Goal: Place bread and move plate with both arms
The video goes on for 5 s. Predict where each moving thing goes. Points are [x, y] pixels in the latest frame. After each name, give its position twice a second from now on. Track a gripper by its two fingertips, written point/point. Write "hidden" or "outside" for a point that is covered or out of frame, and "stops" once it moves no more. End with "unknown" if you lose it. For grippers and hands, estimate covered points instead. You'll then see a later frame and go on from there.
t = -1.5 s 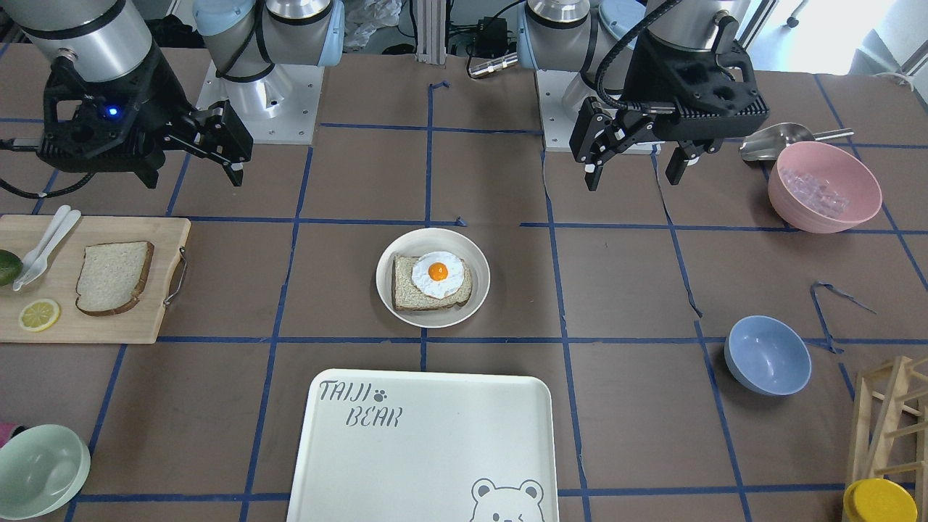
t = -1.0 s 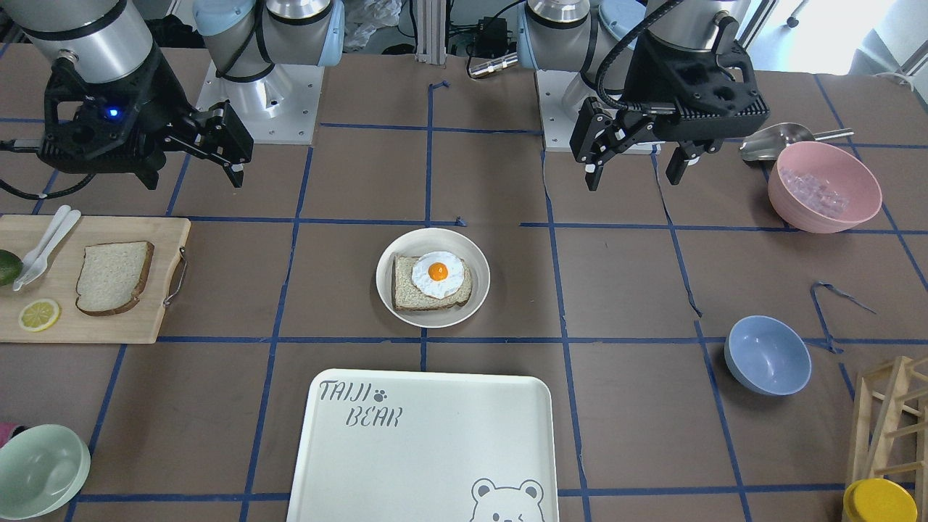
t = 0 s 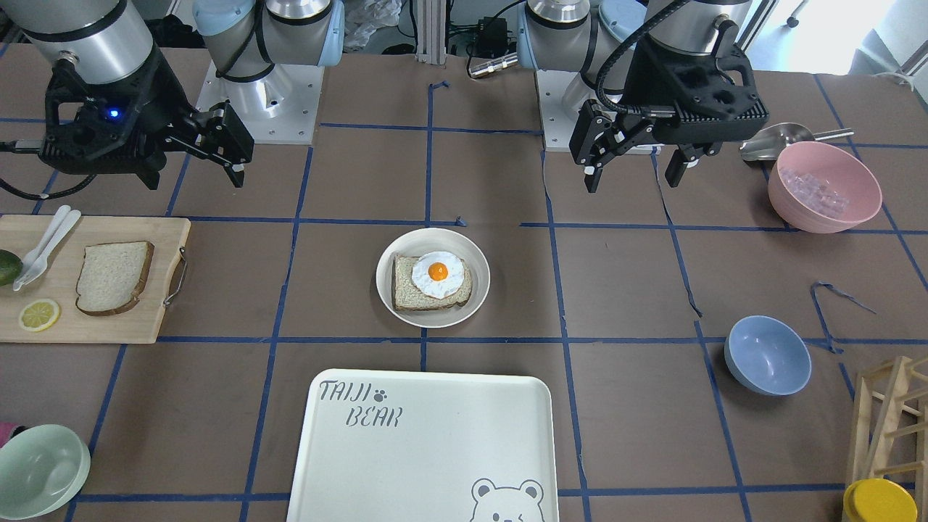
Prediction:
robot's right gripper: [238, 182]/[160, 184] [238, 180]/[161, 182] [238, 180]/[161, 182] [239, 184]/[161, 186] [230, 211]/[156, 212] [175, 259]/[110, 249] [153, 283]/[98, 268] [157, 286]/[120, 273] [149, 285]/[116, 272] [147, 285]/[119, 274] [141, 283]/[131, 278]

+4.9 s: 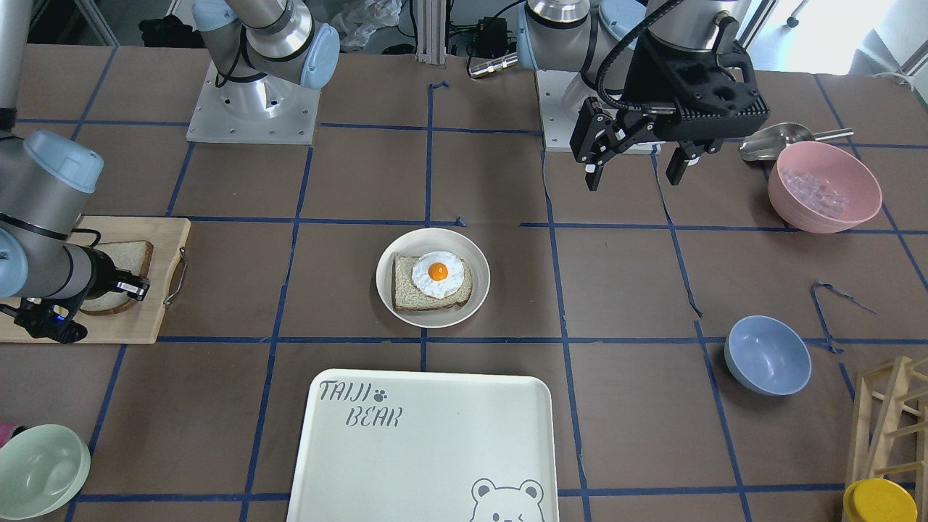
plain bread slice: [113, 277] [114, 274] [115, 270] [123, 261] [172, 248] [281, 238] [379, 232] [404, 247] [429, 261] [429, 269] [428, 273]
robot's right gripper: [143, 284]/[128, 277] [136, 280]/[132, 278] [128, 272]/[126, 271] [125, 256]/[124, 256] [159, 240]/[158, 239] [280, 228]/[279, 227] [390, 222]/[389, 221] [433, 238]/[432, 238] [443, 251]/[443, 251] [455, 265]/[450, 262] [436, 280]/[394, 261]

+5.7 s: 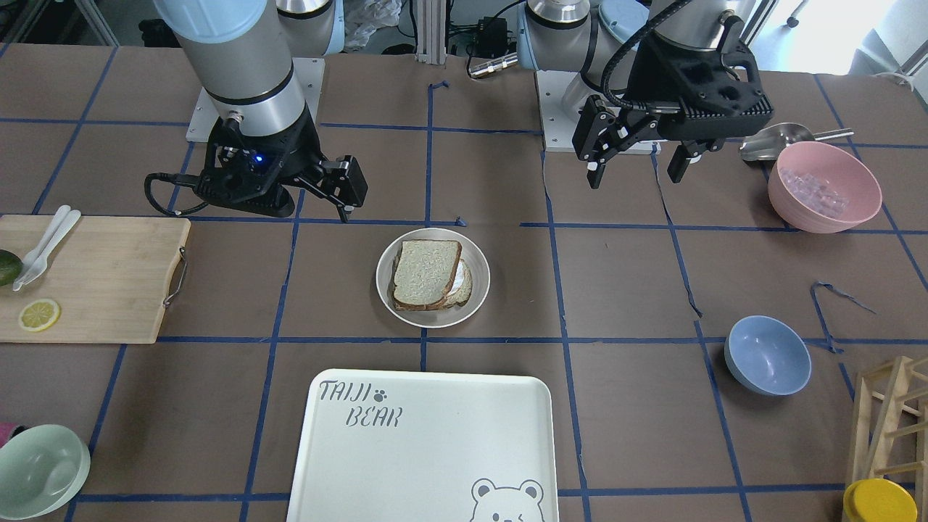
plain bread slice: [428, 273] [428, 273] [428, 273] [428, 273] [428, 273] [428, 273] [429, 277] [433, 287] [436, 314] [438, 359] [434, 394]
round white plate: [432, 277] [432, 277] [432, 277] [432, 277] [432, 277] [432, 277] [435, 282] [440, 293] [445, 319] [448, 362] [444, 396]
bread with fried egg: [432, 281] [432, 281] [432, 281] [432, 281] [432, 281] [432, 281] [435, 286] [440, 297] [445, 323] [448, 367] [444, 401]
robot's left gripper: [670, 179]/[596, 184] [658, 191]/[586, 197] [610, 232]/[550, 238] [561, 259]/[509, 263] [522, 268]/[477, 270] [506, 268]/[471, 269] [491, 271]/[482, 272] [495, 277]/[493, 277] [502, 294]/[500, 294] [510, 348]/[508, 348] [510, 416]/[508, 416]
robot's right gripper: [346, 217]/[280, 206] [318, 198]/[247, 195] [296, 201]/[224, 204] [285, 196]/[212, 198] [259, 193]/[184, 189] [255, 188]/[178, 182] [253, 191]/[175, 185] [253, 196]/[175, 191] [253, 197]/[175, 192] [249, 198]/[171, 192] [235, 201]/[157, 195]

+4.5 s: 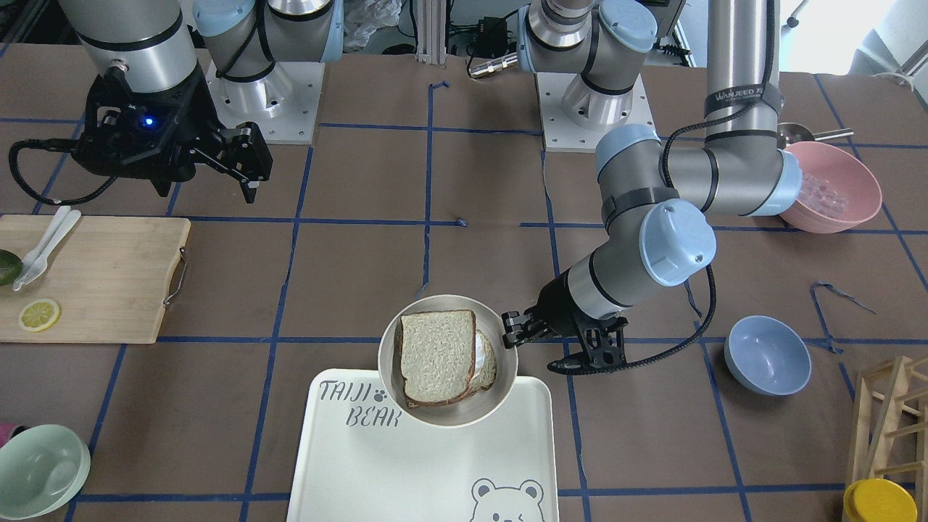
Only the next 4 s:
plain bread slice: [438, 357] [434, 392] [431, 427] [428, 456] stops
round white plate: [448, 360] [444, 394] [441, 429] [438, 457] stops
bread with fried egg: [448, 365] [444, 399] [441, 433] [438, 460] stops
robot's left gripper: [509, 343]/[507, 343] [510, 414]/[508, 414] [505, 435]/[503, 435] [500, 438]/[497, 438] [519, 426]/[488, 431] [556, 344]/[499, 351] [599, 216]/[534, 217] [653, 168]/[581, 166] [671, 180]/[597, 181]
robot's right gripper: [249, 198]/[171, 192] [237, 201]/[158, 195] [225, 203]/[147, 195] [224, 203]/[146, 195] [226, 200]/[148, 193] [228, 193]/[149, 186] [243, 182]/[165, 181] [247, 177]/[171, 176] [248, 177]/[172, 176]

